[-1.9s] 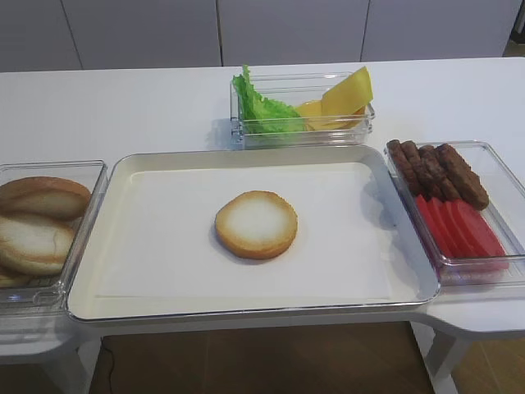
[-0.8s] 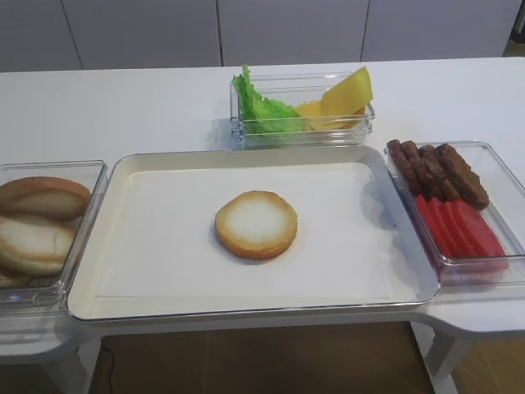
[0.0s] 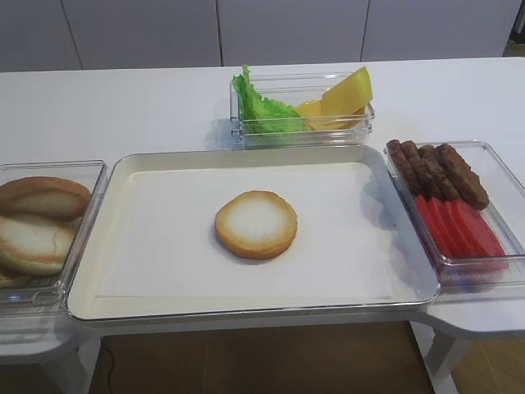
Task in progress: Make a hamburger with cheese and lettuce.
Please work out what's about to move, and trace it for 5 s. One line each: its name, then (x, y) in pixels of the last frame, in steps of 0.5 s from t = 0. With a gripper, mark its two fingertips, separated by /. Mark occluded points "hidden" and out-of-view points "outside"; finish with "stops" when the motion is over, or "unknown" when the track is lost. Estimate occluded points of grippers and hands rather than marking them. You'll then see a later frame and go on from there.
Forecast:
black robot gripper: outside outside outside outside (262, 45)/(289, 54) (242, 60)/(269, 67) (236, 78)/(261, 84) (238, 86)/(263, 90) (241, 90)/(263, 93) (245, 90)/(256, 92) (248, 90)/(253, 91)

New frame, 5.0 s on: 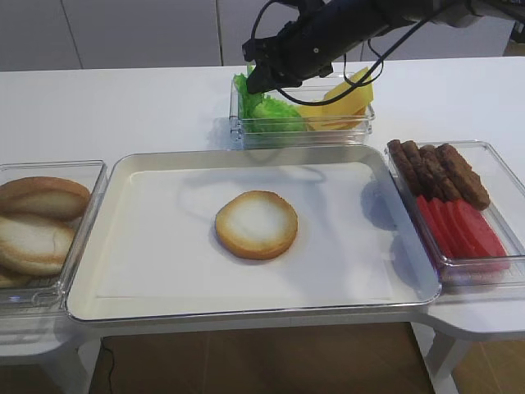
green lettuce leaf: (255, 98) (256, 89) (264, 71) (278, 47) (305, 29) (335, 110) (318, 162) (315, 163) (292, 182) (286, 191) (280, 200)
black robot gripper: (248, 90)/(253, 92) (247, 81)/(252, 83) (256, 57)/(261, 60) (273, 23)/(278, 26) outside (336, 117)/(342, 123) (316, 143)/(322, 149) (309, 148)/(316, 151) (293, 164)/(300, 167) (276, 171)/(283, 174) (259, 179)/(266, 180)

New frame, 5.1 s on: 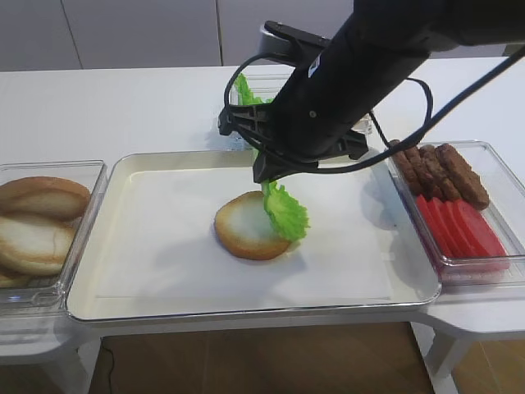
green lettuce leaf: (279, 202) (277, 202) (262, 218) stops
black robot gripper: (256, 180)/(263, 181) (251, 181)/(259, 182) (244, 181)/(263, 185) (235, 180)/(280, 185) (354, 167)/(401, 163) (477, 130)/(520, 127) outside outside outside outside outside

